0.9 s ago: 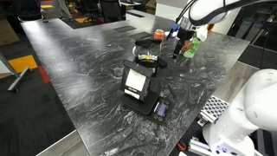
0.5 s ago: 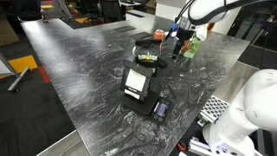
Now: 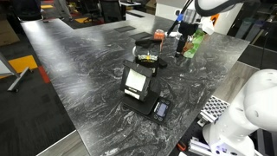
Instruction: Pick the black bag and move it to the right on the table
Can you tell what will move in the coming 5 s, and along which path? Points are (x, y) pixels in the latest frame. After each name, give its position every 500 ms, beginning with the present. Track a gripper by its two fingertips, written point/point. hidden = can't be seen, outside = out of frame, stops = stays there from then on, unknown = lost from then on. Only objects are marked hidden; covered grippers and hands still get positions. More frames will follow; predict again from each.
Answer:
black coffee bag with yellow logo: (147, 58) (147, 58) (147, 58) (147, 58) (146, 57) (146, 56) (149, 50) (163, 42) (174, 40) (180, 44) (186, 48)
gripper: (179, 49)/(177, 56) (174, 39)/(175, 49) (163, 32)/(165, 43) (153, 39)/(157, 48) (149, 45)/(150, 50) (148, 47)/(148, 47) (148, 44)/(148, 44) (167, 30)/(167, 31) (186, 29)/(186, 30) (190, 36)/(190, 36) (190, 35)/(188, 36)

